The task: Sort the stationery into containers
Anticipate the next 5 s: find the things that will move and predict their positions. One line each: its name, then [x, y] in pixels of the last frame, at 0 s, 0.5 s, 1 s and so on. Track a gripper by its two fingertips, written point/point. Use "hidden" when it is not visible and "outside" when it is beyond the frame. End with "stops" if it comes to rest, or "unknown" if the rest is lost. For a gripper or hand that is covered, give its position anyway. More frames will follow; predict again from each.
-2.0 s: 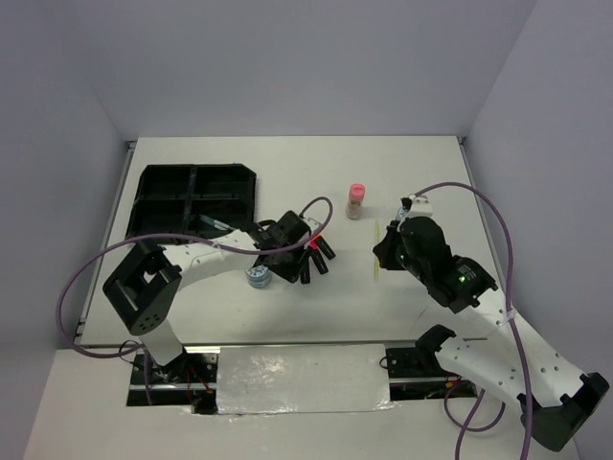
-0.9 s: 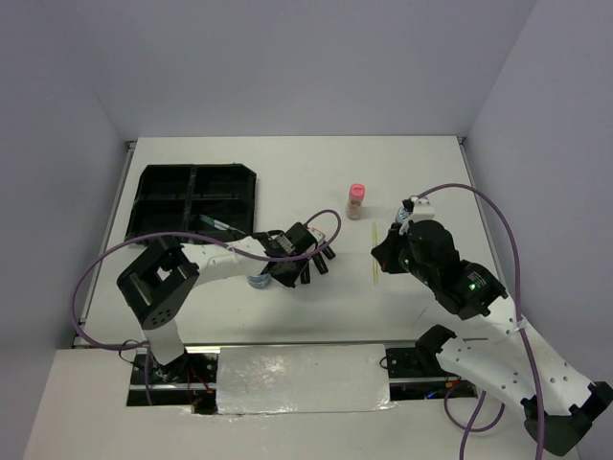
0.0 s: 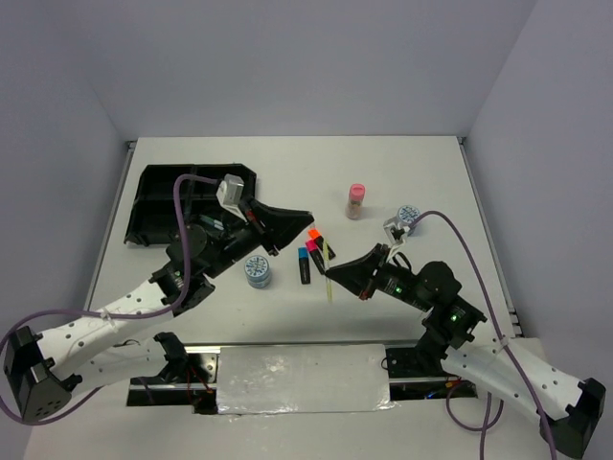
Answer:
thin yellow pen: [328, 272] [323, 272] [321, 271] [320, 271] [320, 270] [321, 268] [321, 266] [317, 256] [313, 251] stops
robot's left gripper: [311, 214]/[311, 215] [313, 219]/[314, 220] [315, 221]/[316, 222] [315, 221]/[316, 222] [314, 220]/[314, 221] [314, 221]/[315, 222] [316, 227]/[316, 228] [317, 227]/[320, 230] [319, 233]/[319, 234] [314, 230]/[317, 244] [309, 207]/[314, 218]
robot's right gripper: [326, 270]/[326, 270] [320, 269]/[320, 269] [319, 267]/[319, 267] [318, 267]/[318, 267] [318, 267]/[318, 267] [318, 267]/[318, 267] [320, 262]/[320, 262] [315, 249]/[315, 249] [309, 255]/[314, 245] [301, 256]/[301, 255] [301, 257]/[301, 255]

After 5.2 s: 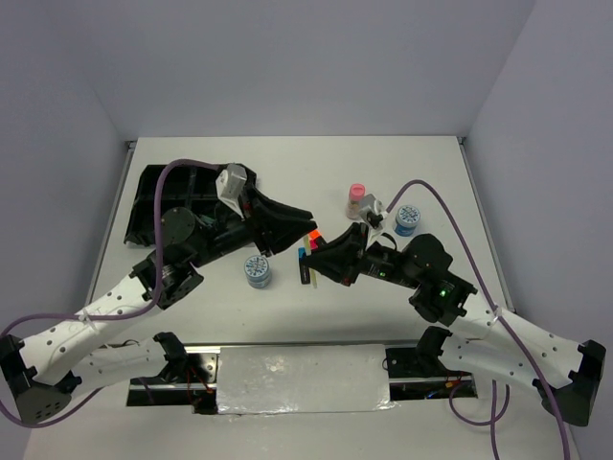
thin yellow pen: [310, 255] [304, 245] [293, 232] [300, 234] [294, 225] [242, 210] [216, 213] [219, 224] [220, 224] [220, 224] hidden
robot's left gripper: [312, 213]/[316, 222] [310, 216]/[311, 217] [285, 197]/[285, 199] [296, 210]/[304, 217] [304, 209]/[305, 210] [207, 179]/[208, 178] [202, 201]/[206, 196] [196, 195]/[215, 171] [200, 214]/[230, 209] [199, 236]/[229, 234] [233, 224]/[255, 220]
robot's right gripper: [301, 257]/[302, 255] [297, 247]/[298, 245] [281, 230]/[282, 228] [292, 237]/[293, 235] [285, 237]/[301, 216] [333, 234]/[359, 222] [333, 244]/[359, 231] [321, 249]/[350, 241] [319, 242]/[334, 236] [321, 251]/[331, 246] [322, 241]/[329, 238]

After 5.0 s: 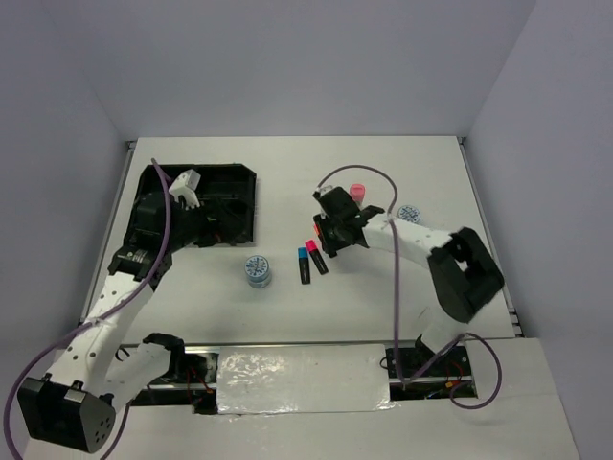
orange-capped black highlighter: [324, 240] [299, 218] [265, 196] [229, 171] [215, 172] hidden hidden hidden hidden hidden hidden
pink-capped black highlighter: [317, 257] [317, 257] [317, 257] [317, 257] [317, 257] [317, 257] [317, 255] [313, 240] [299, 238] [270, 205] [229, 164]
robot's left gripper: [224, 228]/[249, 224] [281, 217]/[297, 211] [295, 209]/[299, 208] [218, 164]/[222, 159] [201, 172]/[211, 153] [195, 152]/[211, 128] [195, 204]/[220, 192] [248, 224]/[271, 219] [292, 219]/[307, 217] [286, 192]/[292, 191] [222, 158]/[227, 155]
robot's right gripper: [324, 247]/[331, 244] [299, 230]/[307, 226] [284, 237]/[305, 226] [318, 231]/[348, 225] [328, 239]/[357, 230] [320, 265]/[340, 259] [315, 262]/[325, 258] [314, 250]/[322, 248] [294, 243]/[302, 240] [293, 240]/[322, 231] [313, 243]/[342, 236]

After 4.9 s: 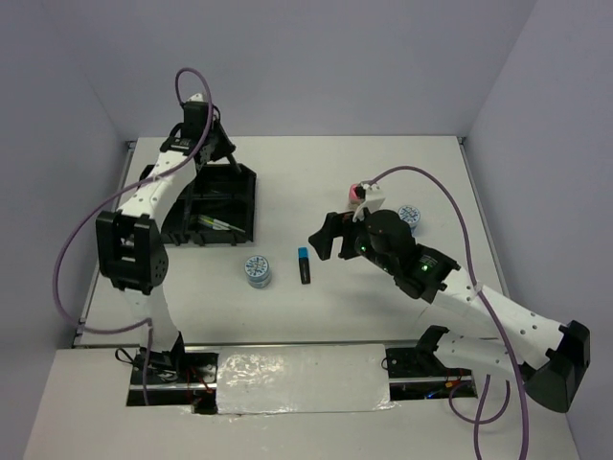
pink-capped black highlighter: [230, 158] [228, 181] [225, 188] [225, 188] hidden [225, 188] stops
blue-capped black highlighter: [304, 265] [304, 265] [304, 265] [307, 265] [301, 249] [290, 236] [231, 184] [228, 185] [228, 191] hidden [228, 192]
robot's left gripper: [228, 150]/[233, 147] [209, 174]/[225, 162] [191, 147]/[216, 127] [192, 202]/[219, 190] [271, 233]/[294, 228] [306, 231]/[310, 230] [223, 172]/[227, 168] [211, 170]/[215, 163] [197, 157]/[212, 133] [241, 236]/[273, 237] [238, 261]/[270, 266]
robot's right gripper: [311, 238]/[340, 231] [315, 250]/[343, 242] [300, 259]/[324, 254] [304, 264]/[311, 263] [296, 250]/[304, 247] [297, 243]/[305, 241] [310, 238]/[339, 234] [314, 258]/[342, 252] [315, 259]/[344, 252] [328, 266]/[356, 258] [329, 278]/[356, 268]

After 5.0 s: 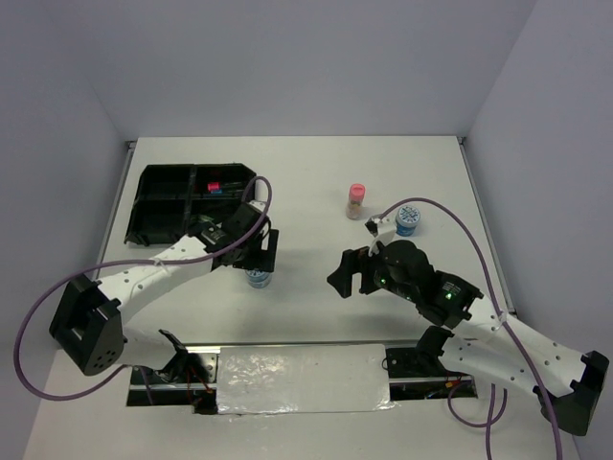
blue jar with patterned lid: [258, 271] [258, 271] [252, 252] [181, 157] [165, 167] [173, 170] [174, 176] [175, 181] stops
blue jar with patterned lid: [407, 220] [407, 220] [407, 220] [407, 220] [407, 220] [407, 220] [407, 220] [407, 220] [407, 220] [407, 220] [376, 218]
robot's left gripper: [238, 261]/[269, 265] [241, 264]/[269, 268] [239, 251]/[264, 254] [161, 156]/[184, 143] [151, 169]/[171, 157] [158, 171]/[178, 158] [163, 179]/[185, 166] [158, 156]/[186, 139] [169, 224]/[202, 216] [178, 230]/[209, 222] [186, 228]/[217, 223]
robot's right gripper: [329, 278]/[356, 267] [329, 278]/[356, 268] [332, 277]/[359, 267] [332, 281]/[358, 269] [331, 283]/[357, 270] [330, 285]/[356, 271] [329, 284]/[356, 271] [348, 247]/[379, 248] [390, 208]/[420, 218] [393, 213]/[421, 222] [394, 216]/[416, 222]

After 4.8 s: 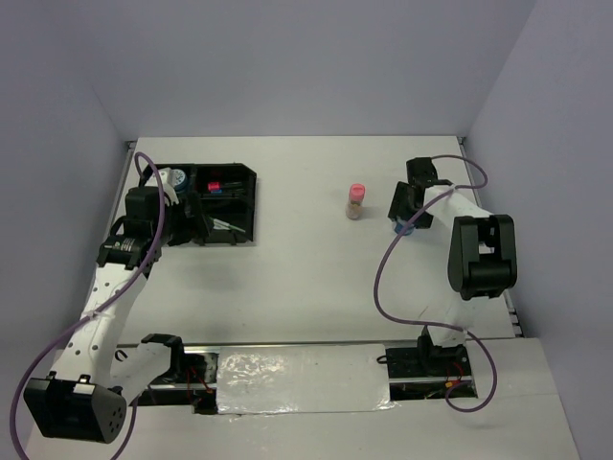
blue jar with patterned lid: [405, 220] [345, 216] [285, 211] [292, 229] [309, 248] [314, 251] [317, 252] [325, 253] [328, 253] [324, 252] [320, 251]
robot's left gripper: [180, 229]/[211, 222] [197, 222]/[226, 219] [172, 227]/[204, 216] [238, 226]/[259, 244] [282, 213]/[292, 253] [314, 235]/[317, 275] [319, 237]/[323, 274] [288, 213]/[309, 241] [298, 250]/[319, 241] [307, 246]/[322, 233] [303, 247]/[322, 237]
robot's right gripper: [394, 220]/[416, 226] [373, 212]/[396, 214] [277, 217]/[298, 209] [272, 222]/[290, 209] [305, 260]/[320, 244] [309, 270]/[321, 253] [313, 271]/[325, 252] [329, 276]/[340, 252] [324, 269]/[337, 244] [319, 270]/[332, 245] [317, 266]/[330, 241]

